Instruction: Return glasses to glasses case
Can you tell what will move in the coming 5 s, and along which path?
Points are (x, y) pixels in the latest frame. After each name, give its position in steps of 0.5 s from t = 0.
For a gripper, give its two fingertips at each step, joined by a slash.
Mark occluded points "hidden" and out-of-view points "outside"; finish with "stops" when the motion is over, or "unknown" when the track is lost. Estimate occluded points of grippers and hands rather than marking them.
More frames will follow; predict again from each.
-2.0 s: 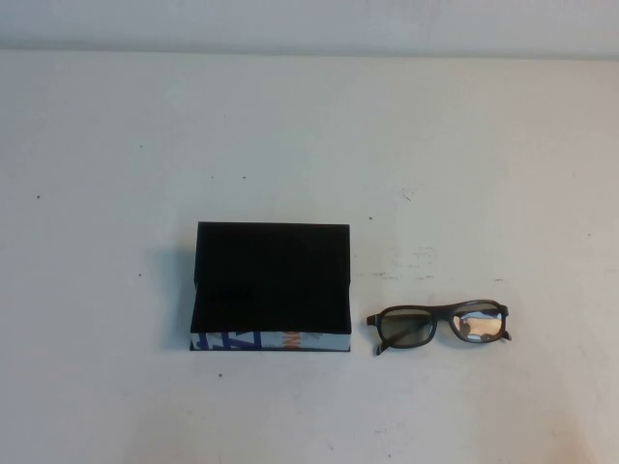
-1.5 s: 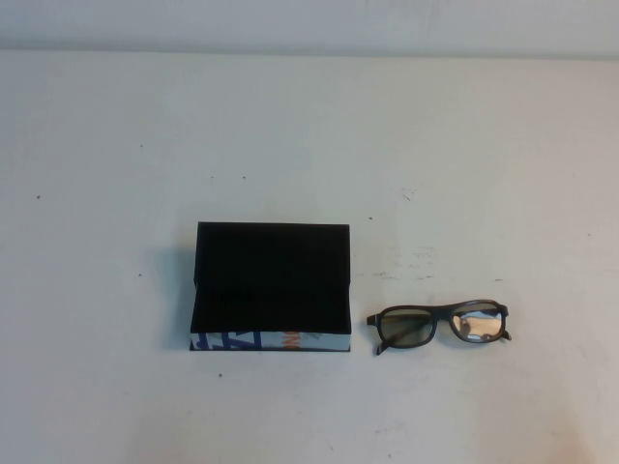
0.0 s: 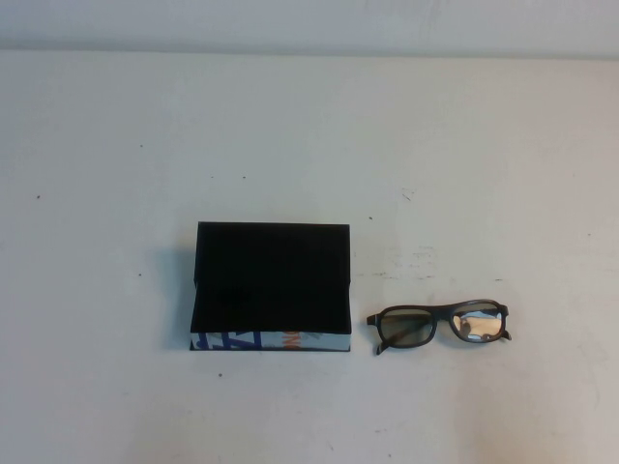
black-framed sunglasses: (439, 325) (439, 325) (439, 325) (439, 325) (439, 325) (438, 323) (438, 321) (439, 321) (427, 312) (336, 287) (276, 288)
robot's right gripper: outside outside (513, 374)/(513, 374) (461, 330)/(458, 295) (442, 325)/(435, 290) (445, 334)/(437, 301) (444, 334)/(437, 305) (448, 321)/(445, 311) (444, 320)/(444, 318) (336, 261)/(335, 259) (268, 292)/(269, 290)

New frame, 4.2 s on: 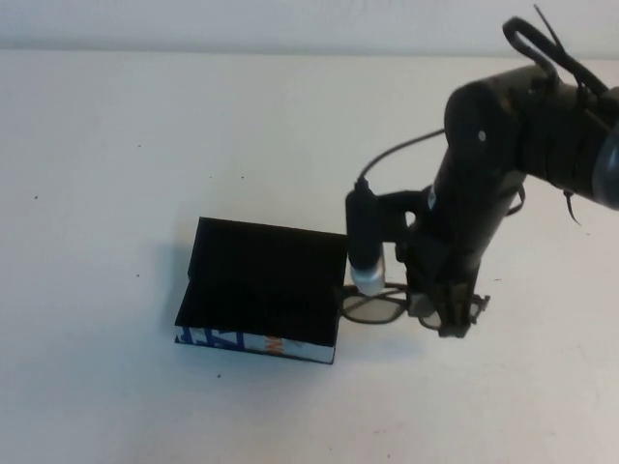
black-framed sunglasses: (413, 305) (285, 276) (270, 296) (266, 304) (265, 311) stops
robot's left gripper: outside outside outside outside outside outside outside outside outside (150, 344)/(150, 344) (221, 342)/(221, 342)
robot's right gripper: (419, 311)/(419, 309) (293, 274)/(293, 272) (268, 305)/(268, 303) (268, 316)/(268, 314) (267, 318)/(269, 293) (276, 254)/(282, 235) (292, 237)/(292, 237) (291, 238)/(292, 238) (299, 205)/(299, 205) (330, 188)/(330, 188) (315, 187)/(316, 187)

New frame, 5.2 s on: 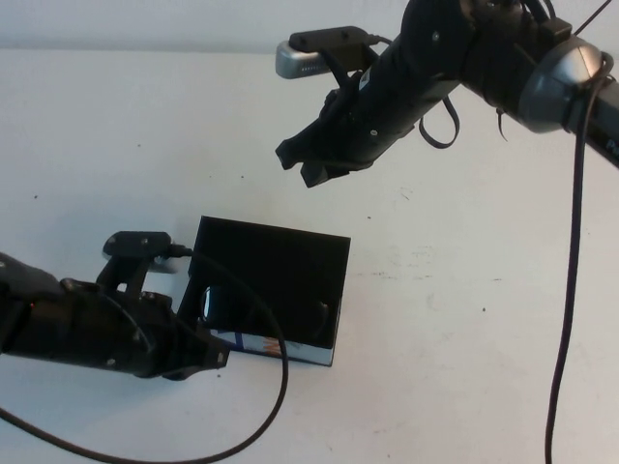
black glasses case with printed side: (264, 291) (265, 289) (265, 286) (266, 284) (261, 312) stops
robot's left gripper: (244, 353)/(244, 353) (254, 355)/(254, 355) (258, 347)/(258, 347) (258, 347)/(258, 347) (258, 347)/(258, 347) (228, 365)/(228, 365) (173, 294)/(173, 294) (56, 277)/(56, 277) outside outside (2, 399)/(2, 399)
robot's right gripper: (311, 178)/(311, 177) (292, 176)/(293, 176) (298, 218)/(298, 218) (279, 223)/(280, 223) (263, 269)/(263, 269) (263, 284)/(263, 284) (264, 294)/(264, 294) (259, 289)/(259, 289) (322, 227)/(322, 226) (457, 314)/(457, 314) (491, 365)/(491, 365)

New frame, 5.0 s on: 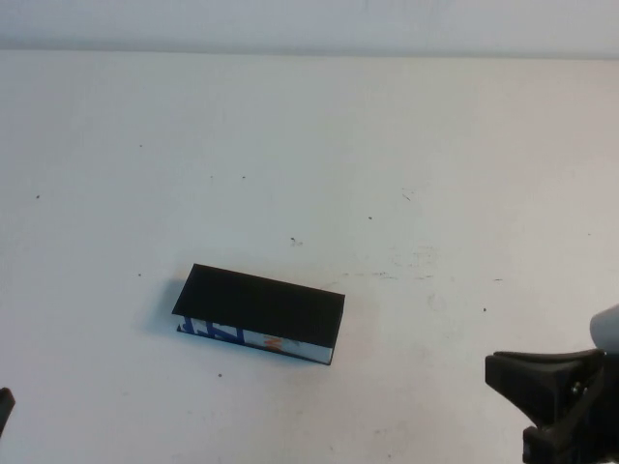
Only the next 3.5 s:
robot's left gripper: (2, 399)/(2, 399) (2, 399)/(2, 399) (2, 399)/(2, 399) (2, 399)/(2, 399) (2, 399)/(2, 399) outside outside outside
robot's right gripper: (491, 365)/(491, 365) (579, 328)/(579, 328) outside outside stops

